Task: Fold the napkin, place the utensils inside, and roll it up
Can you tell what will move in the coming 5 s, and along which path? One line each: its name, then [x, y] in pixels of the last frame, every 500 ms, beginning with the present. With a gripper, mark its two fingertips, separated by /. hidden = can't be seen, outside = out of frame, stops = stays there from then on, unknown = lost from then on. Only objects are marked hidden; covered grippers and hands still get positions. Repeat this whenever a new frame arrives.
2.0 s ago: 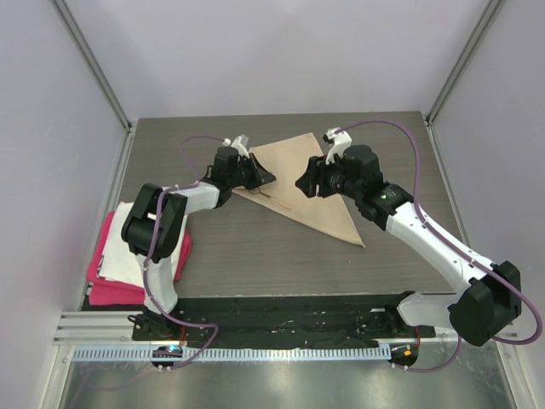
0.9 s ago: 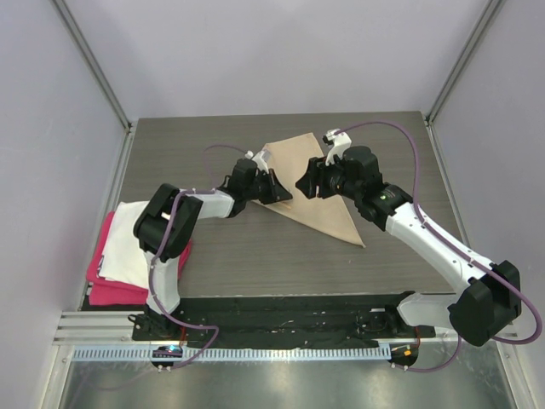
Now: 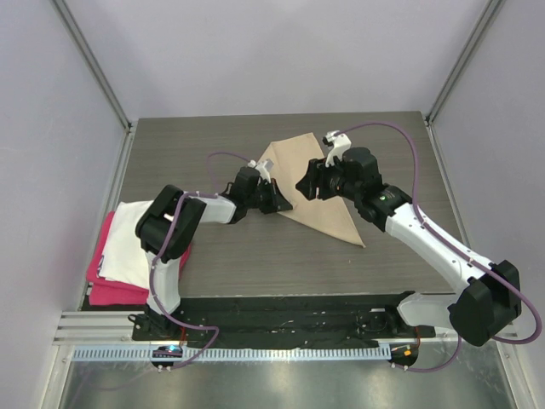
robot's left gripper: [292, 207]/[292, 207] [289, 207]/[300, 205] [282, 188]/[297, 186] [207, 165]/[228, 158] [200, 170]/[219, 161] stops
robot's right gripper: [297, 186]/[311, 181] [299, 186]/[314, 182] [325, 182]/[344, 183] [359, 231]/[374, 241] [358, 240]/[371, 249] [357, 240]/[370, 250] [359, 243]/[369, 250] [361, 244]/[364, 246] [369, 242]/[370, 243] [376, 227]/[377, 227] [354, 207]/[355, 207]

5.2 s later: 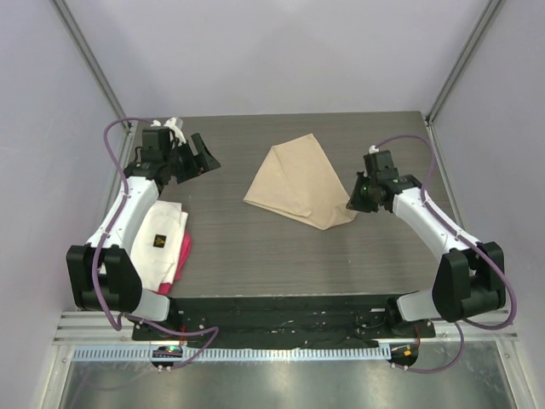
beige napkin: [301, 185] [295, 182] [291, 180] stops
robot's left gripper: [200, 173]/[219, 164] [201, 173]/[219, 164] [201, 173]/[219, 164] [201, 172]/[220, 164] [201, 172]/[220, 163] [202, 173]/[221, 165] [220, 187]/[238, 179] [227, 193]/[243, 184] [235, 196]/[249, 187] [242, 198]/[255, 190] [243, 199]/[254, 193]
robot's right gripper: [348, 207]/[349, 207] [300, 188]/[301, 188] [274, 187]/[275, 187] [261, 191]/[261, 191] [258, 197]/[259, 197] [249, 192]/[259, 193] [262, 190]/[273, 189] [275, 205]/[284, 204] [281, 204]/[284, 204] [283, 209]/[286, 209] [283, 210]/[286, 210]

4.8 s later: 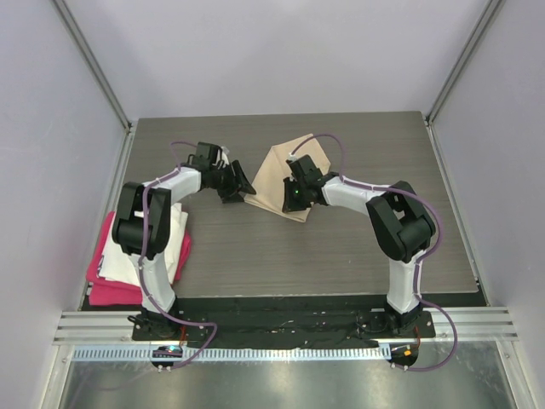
beige napkin: [290, 179] [290, 179] [290, 179] [290, 179] [291, 179] [291, 178] [290, 178] [289, 178] [287, 179] [283, 180] [279, 189]
robot's left gripper: [244, 199]/[255, 192] [241, 200]/[253, 193] [244, 201]/[252, 196] [249, 199]/[249, 199] [251, 200]/[251, 199] [252, 200]/[252, 200] [252, 201]/[252, 201] [250, 200]/[250, 200] [249, 199]/[249, 199] [244, 202]/[249, 198] [219, 197]/[236, 188]
robot's right gripper: [283, 210]/[286, 210] [283, 210]/[285, 210] [282, 210]/[285, 210] [282, 210]/[284, 210] [273, 201]/[284, 197] [255, 213]/[269, 201] [256, 208]/[269, 198] [269, 209]/[282, 200] [278, 210]/[285, 205] [274, 210]/[275, 210] [264, 219]/[264, 219]

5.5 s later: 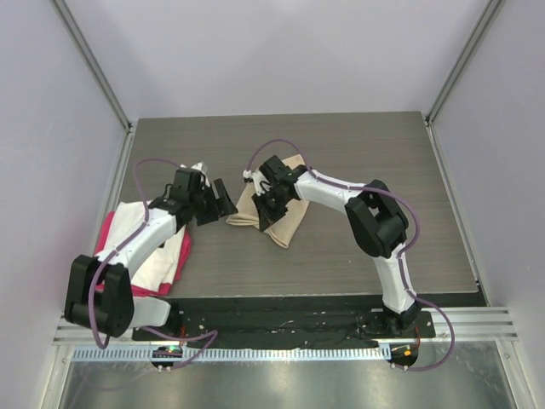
robot's left gripper: [218, 217]/[236, 209] [238, 236]/[257, 231] [242, 232]/[260, 227] [240, 214]/[258, 211] [226, 215]/[246, 212] [223, 214]/[242, 207] [228, 213]/[244, 205] [233, 214]/[240, 210] [237, 214]/[238, 213] [235, 217]/[235, 216] [234, 218]/[234, 217]
robot's right gripper: [262, 230]/[262, 229] [263, 234]/[263, 234] [263, 234]/[263, 234] [264, 234]/[264, 234] [264, 234]/[264, 234] [264, 234]/[264, 234] [264, 234]/[264, 234] [264, 234]/[264, 234] [265, 233]/[266, 233] [257, 233]/[272, 218] [251, 231]/[264, 213]

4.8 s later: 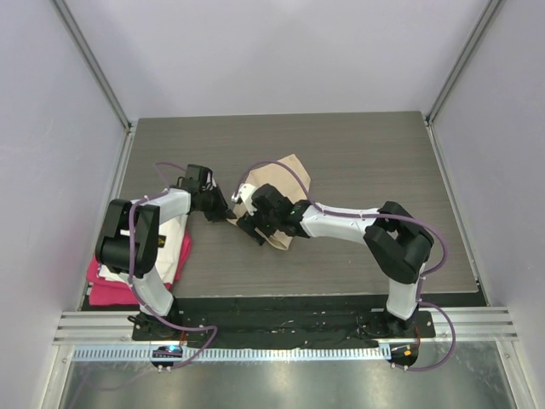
beige napkin: [273, 202] [272, 202] [269, 204] [267, 213] [269, 209] [269, 208] [269, 208] [269, 207] [266, 205] stops
robot's left gripper: [234, 217]/[234, 217] [234, 218]/[234, 218] [230, 218]/[237, 214] [210, 229]/[228, 219] [216, 230]/[232, 222] [222, 230]/[235, 224] [226, 225]/[235, 221] [232, 225]/[233, 224] stops
robot's right gripper: [253, 234]/[267, 215] [256, 233]/[264, 221] [256, 232]/[256, 232] [255, 242]/[255, 241] [258, 238]/[258, 238] [258, 238]/[258, 238] [258, 238]/[258, 238] [258, 238]/[258, 238] [258, 221]/[270, 213] [275, 248]/[287, 228] [273, 246]/[284, 227]

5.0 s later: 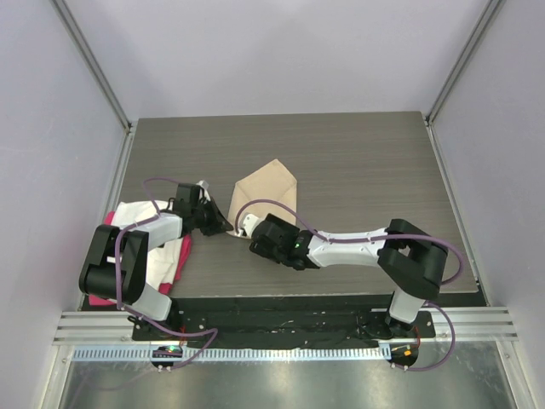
robot's right gripper: [274, 246]/[284, 228] [277, 245]/[278, 244] [275, 246]/[276, 245] [263, 237]/[273, 226] [265, 253]/[270, 247] [273, 247]/[279, 241] [278, 246]/[283, 242] [274, 241]/[285, 231] [249, 246]/[257, 228] [251, 245]/[257, 228] [251, 241]/[253, 236]

